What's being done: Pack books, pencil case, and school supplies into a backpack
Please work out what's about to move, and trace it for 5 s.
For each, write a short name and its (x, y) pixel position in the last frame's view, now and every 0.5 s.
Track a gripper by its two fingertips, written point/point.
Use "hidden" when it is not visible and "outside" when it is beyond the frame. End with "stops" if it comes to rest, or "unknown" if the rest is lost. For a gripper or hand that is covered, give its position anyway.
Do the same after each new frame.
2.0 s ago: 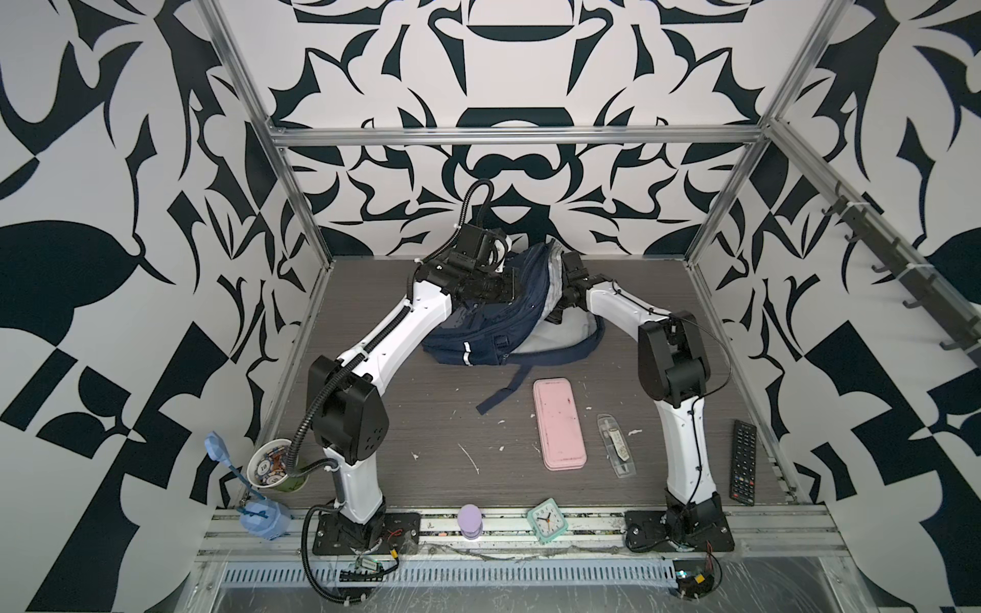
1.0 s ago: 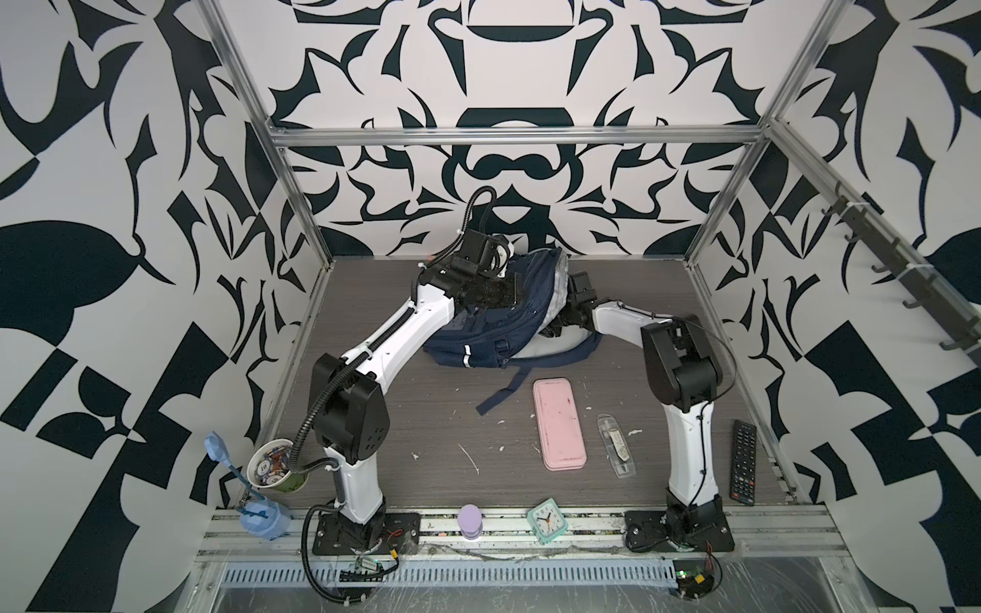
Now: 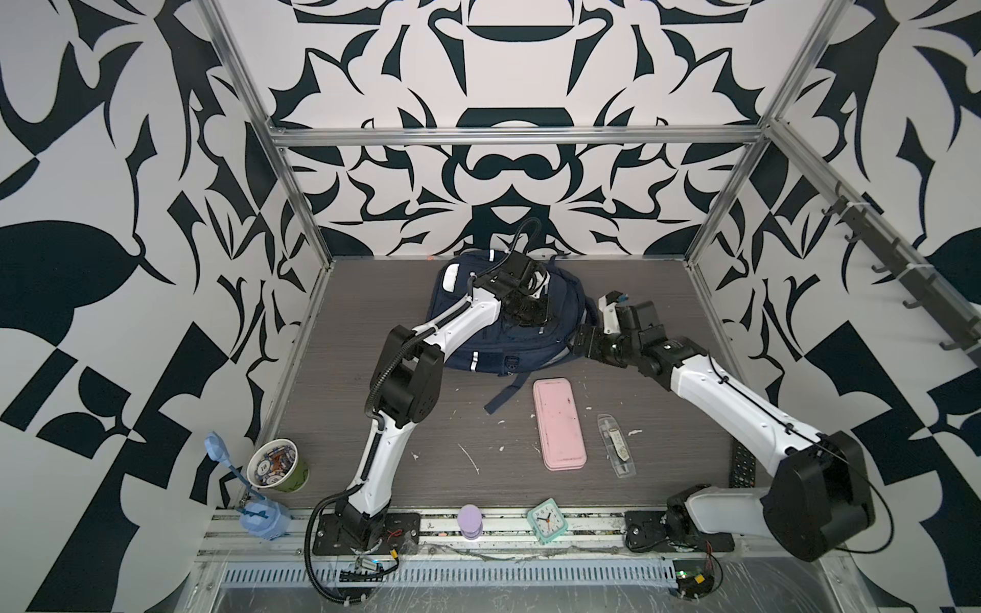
left gripper: (546, 320)/(538, 325) (518, 335)/(511, 342) (487, 359)/(480, 366) (483, 362)/(476, 370) (481, 364)/(475, 372) (481, 361)/(475, 368) (478, 357)/(474, 362) (477, 354)/(474, 359) (477, 354)/(474, 359) (463, 347)/(460, 351) (449, 342)/(446, 347)
right gripper: (579, 340)/(581, 354) (529, 378)/(533, 389) (507, 377)/(512, 386) (503, 377)/(507, 385) (500, 377)/(504, 385) (498, 376)/(503, 383) (498, 374)/(502, 380) (504, 371)/(507, 377) (507, 368)/(510, 374) (510, 369)/(513, 375) (539, 363)/(540, 369)

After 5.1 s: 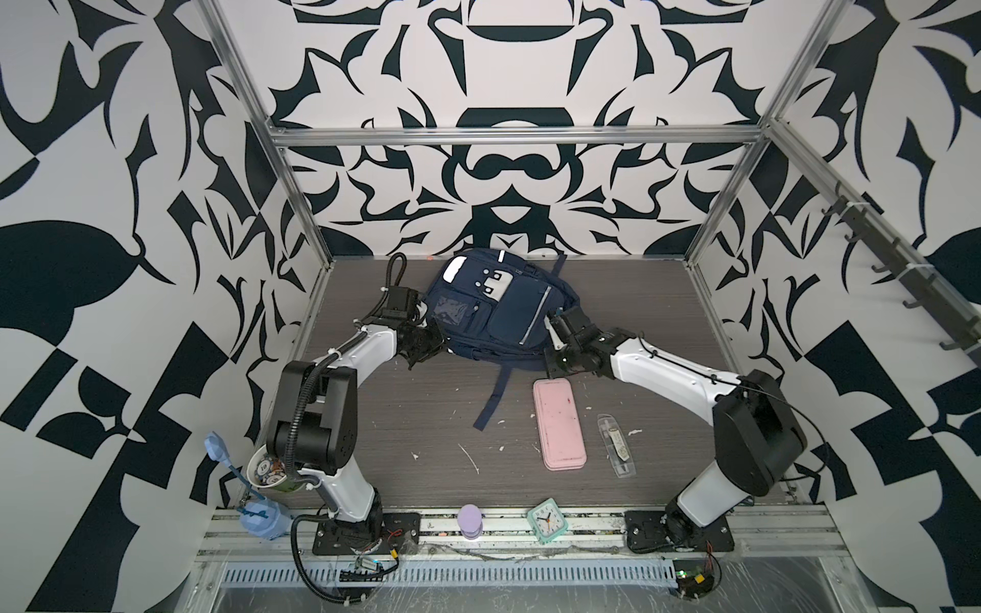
left gripper: (446, 342)/(443, 346) (446, 333)/(443, 337) (452, 316)/(451, 321) (461, 350)/(458, 355) (463, 356)/(460, 360) (465, 356)/(462, 360) (460, 351)/(457, 356) (449, 348)/(446, 352) (448, 320)/(446, 325) (457, 341)/(455, 346) (466, 352)/(463, 357)
right gripper: (546, 362)/(547, 368) (551, 366)/(553, 372) (520, 368)/(524, 375) (494, 364)/(497, 370) (480, 364)/(483, 371) (477, 367)/(480, 373) (495, 368)/(498, 374) (543, 349)/(544, 356) (507, 366)/(510, 372) (488, 366)/(491, 372) (478, 366)/(481, 372)

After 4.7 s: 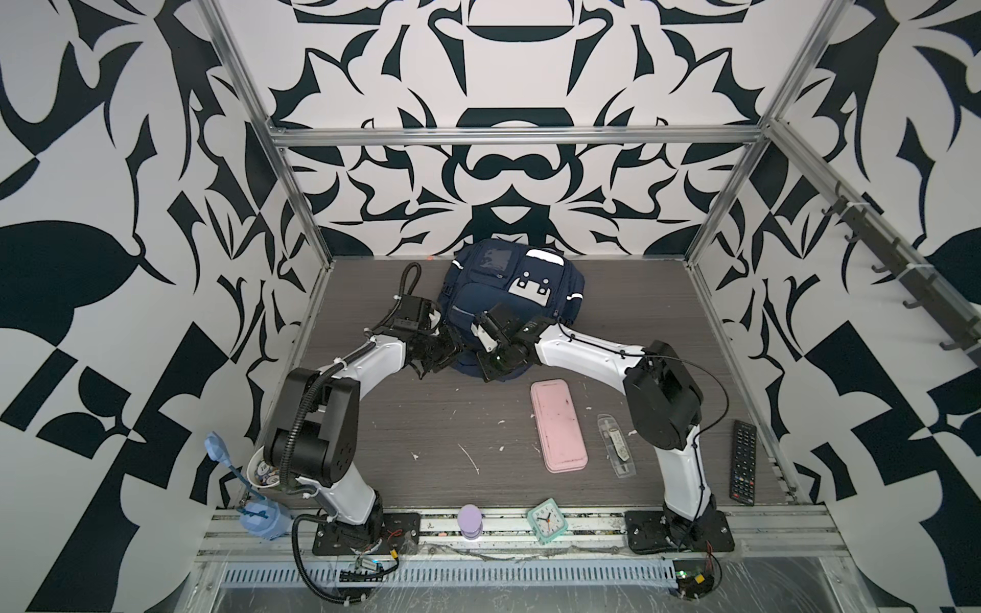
right gripper: (480, 366)/(483, 372) (477, 366)/(480, 372) (498, 361)/(501, 368) (522, 356)/(525, 362) (547, 349)/(548, 355) (552, 345)/(554, 352) (553, 342)/(555, 348) (553, 343)/(555, 349) (559, 339)/(561, 349) (557, 330)/(560, 340) (555, 321)/(559, 330)

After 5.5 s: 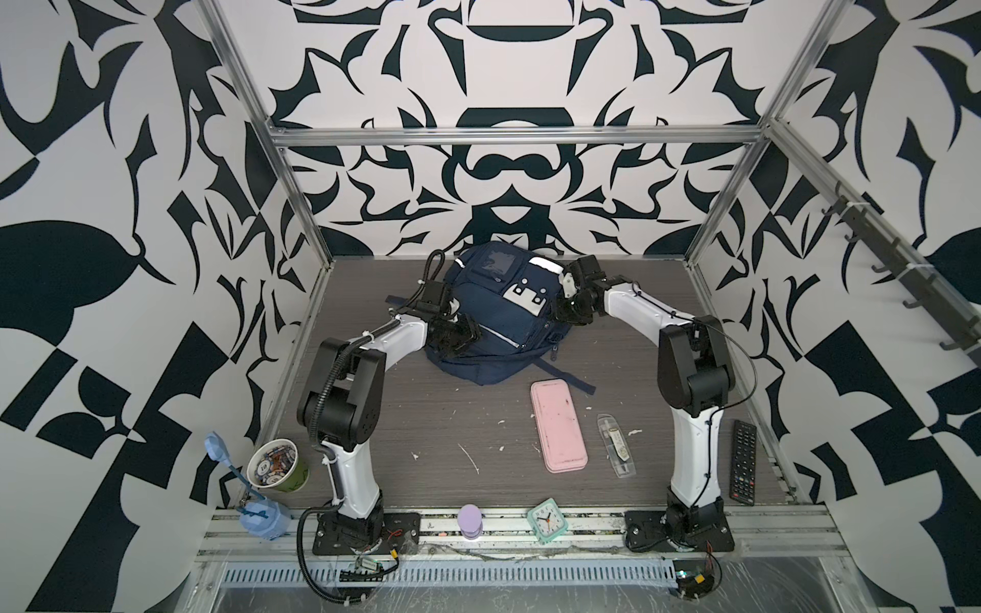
left gripper: (475, 333)/(471, 340) (480, 333)/(477, 339) (478, 320)/(476, 325) (476, 310)/(474, 314) (472, 311)/(471, 315) (469, 312)/(467, 316) stops
right gripper: (553, 313)/(558, 320) (555, 323)/(558, 329) (534, 334)/(537, 341) (519, 341)/(522, 347) (533, 332)/(536, 338) (547, 322)/(549, 328) (557, 313)/(559, 320) (553, 308)/(556, 316) (549, 294)/(552, 303) (548, 299)/(550, 307) (548, 305)/(550, 312)

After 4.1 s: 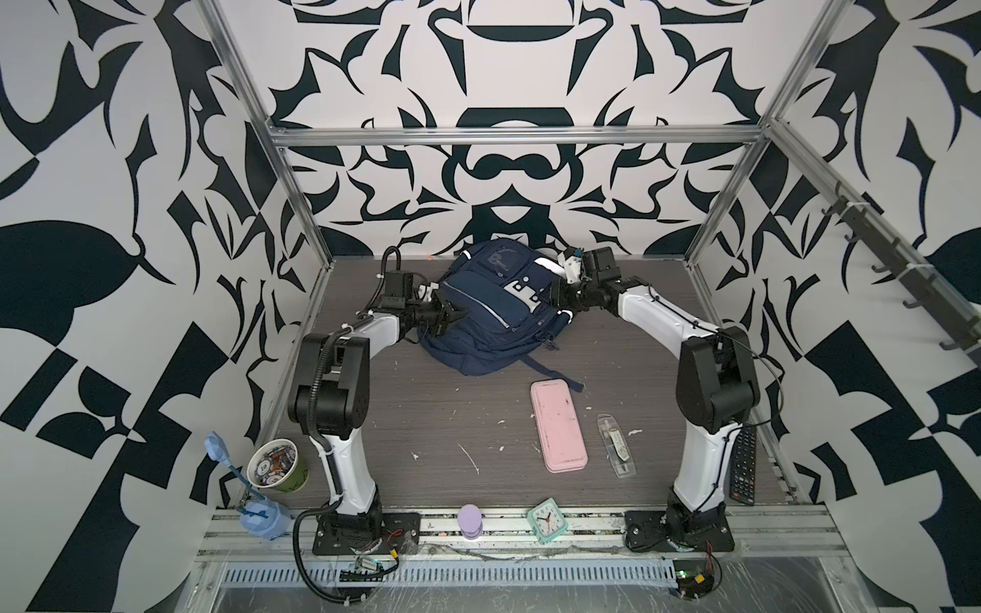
navy blue backpack: (498, 306) (498, 306) (497, 306) (497, 306) (497, 306) (497, 306) (500, 306) (505, 306) (511, 306) (520, 306) (530, 307)
left gripper: (464, 313)/(463, 317) (464, 313)/(462, 317) (463, 313)/(462, 317) (463, 313)/(462, 317) (465, 313)/(464, 317) (466, 313)/(464, 317) (467, 310)/(466, 314) (473, 307)/(471, 312) stops
right gripper: (547, 294)/(550, 303) (548, 300)/(550, 308) (548, 306)/(550, 313) (549, 311)/(550, 317) (551, 313)/(553, 319) (546, 323)/(547, 329) (526, 335)/(527, 341) (508, 336)/(510, 342) (507, 332)/(508, 338) (522, 334)/(524, 340) (551, 336)/(553, 342)

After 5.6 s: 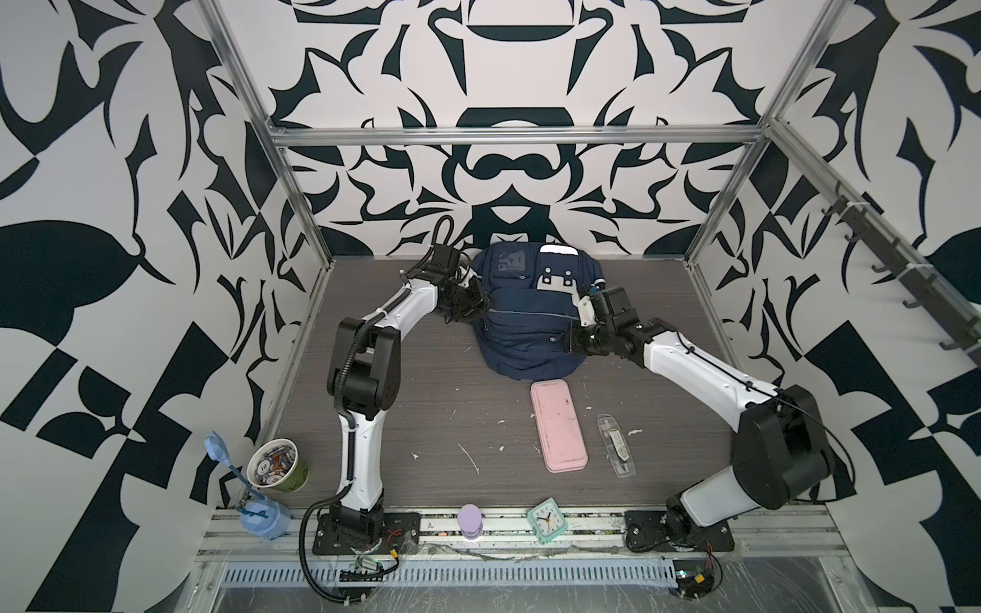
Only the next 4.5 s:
navy blue backpack: (535, 308) (535, 308) (537, 308) (540, 308) (545, 308) (549, 309) (553, 310) (549, 311) (521, 310) (510, 311)
left gripper: (489, 306)/(486, 313) (491, 308)/(486, 316) (489, 310)/(486, 314) (494, 306)/(491, 310) (495, 299)/(492, 304) (495, 291)/(492, 297) (495, 284)/(492, 290) (486, 294)/(483, 300) (461, 310)/(459, 316) (452, 316)/(451, 322)
right gripper: (567, 339)/(569, 345) (567, 339)/(569, 345) (553, 343)/(555, 349) (520, 339)/(522, 346) (527, 340)/(529, 346) (545, 342)/(547, 348) (562, 343)/(564, 349) (564, 343)/(566, 349) (550, 347)/(551, 353) (521, 352)/(523, 359)

